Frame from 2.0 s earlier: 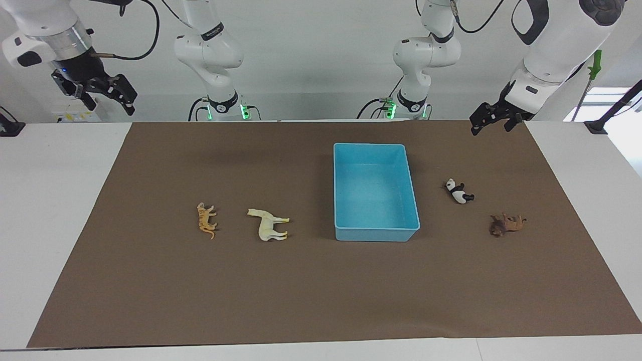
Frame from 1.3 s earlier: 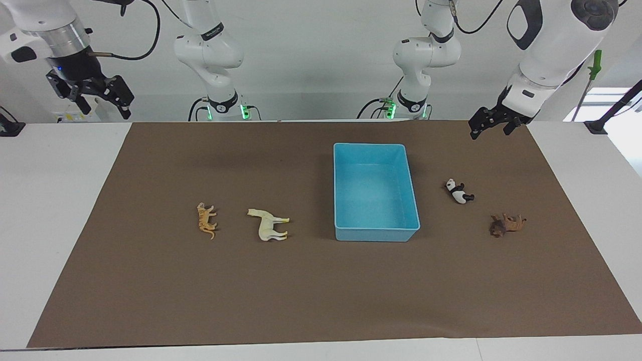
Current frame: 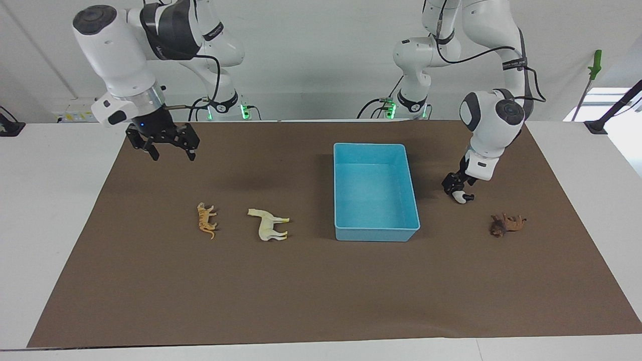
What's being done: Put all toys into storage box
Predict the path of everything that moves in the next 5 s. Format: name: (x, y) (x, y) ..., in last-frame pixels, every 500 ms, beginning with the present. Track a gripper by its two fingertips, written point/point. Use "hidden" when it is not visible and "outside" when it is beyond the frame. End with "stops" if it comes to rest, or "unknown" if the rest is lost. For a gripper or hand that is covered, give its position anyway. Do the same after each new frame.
black and white toy panda: (459, 192) (459, 192) (459, 192) (459, 191) (450, 186) (397, 181) (386, 183) stops
cream toy horse: (269, 225) (269, 225) (269, 225) (269, 225) (268, 226) (267, 227) (265, 224) (272, 202) (334, 168) (365, 182) (369, 198)
robot's left gripper: (448, 194)/(469, 185) (447, 199)/(468, 191) (447, 198)/(464, 191) (450, 198)/(460, 194) (446, 191)/(455, 186) (388, 188)/(396, 181) (386, 191)/(400, 174) (467, 196)/(465, 173) (513, 213)/(496, 191) (513, 230)/(495, 208) (511, 231)/(496, 213)
robot's right gripper: (160, 160)/(193, 160) (210, 190)/(241, 191) (237, 211)/(267, 212) (248, 222)/(276, 223) (249, 223)/(277, 224) (257, 228)/(271, 229) (257, 227)/(270, 227) (254, 200)/(268, 200) (324, 164)/(337, 165) (355, 181)/(368, 182) (353, 186)/(374, 188)

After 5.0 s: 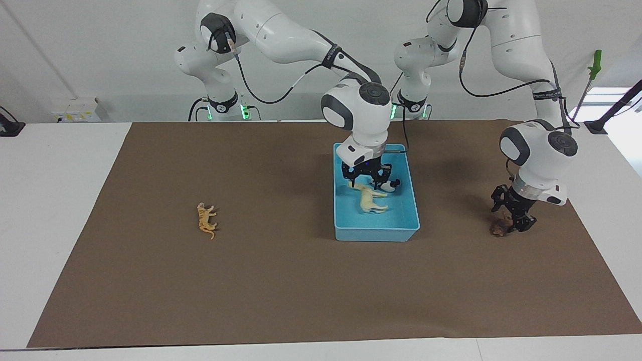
brown toy lion: (507, 225) (504, 218) (477, 200) (417, 181) (392, 196) (383, 201) stops
orange toy tiger: (207, 219) (207, 219) (207, 219) (207, 219) (207, 219) (207, 219) (207, 219) (207, 220) (248, 202) (325, 189) (379, 194)
robot's left gripper: (511, 231)/(496, 212) (505, 226)/(498, 217) (481, 205)/(476, 195) (407, 186)/(405, 176) (384, 192)/(382, 178) (425, 187)/(426, 164) (471, 177)/(481, 157) (478, 157)/(506, 150) (474, 150)/(504, 146) stops
robot's right gripper: (354, 186)/(374, 188) (319, 179)/(350, 184) (223, 190)/(257, 195) (172, 216)/(203, 219) (186, 211)/(215, 212) (189, 214)/(218, 212) (191, 216)/(218, 214) (201, 221)/(211, 220) (213, 206)/(224, 205) (323, 183)/(334, 182) (370, 190)/(381, 190)

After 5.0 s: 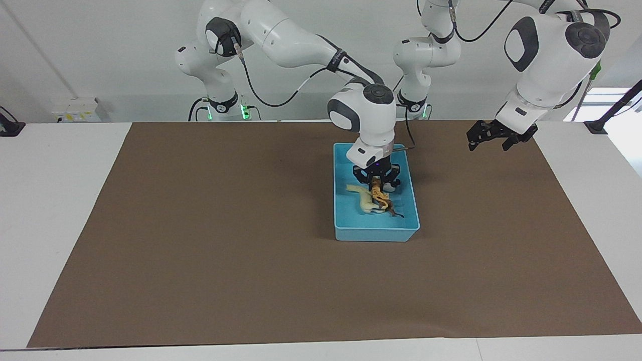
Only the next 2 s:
robot's left gripper: (473, 148)/(504, 148) (475, 148)/(506, 147) (477, 148)/(508, 147) (483, 146)/(515, 145) (483, 146)/(517, 145)
robot's right gripper: (370, 190)/(381, 190) (349, 188)/(378, 191) (258, 192)/(294, 195) (137, 183)/(178, 184) (114, 131)/(155, 135)

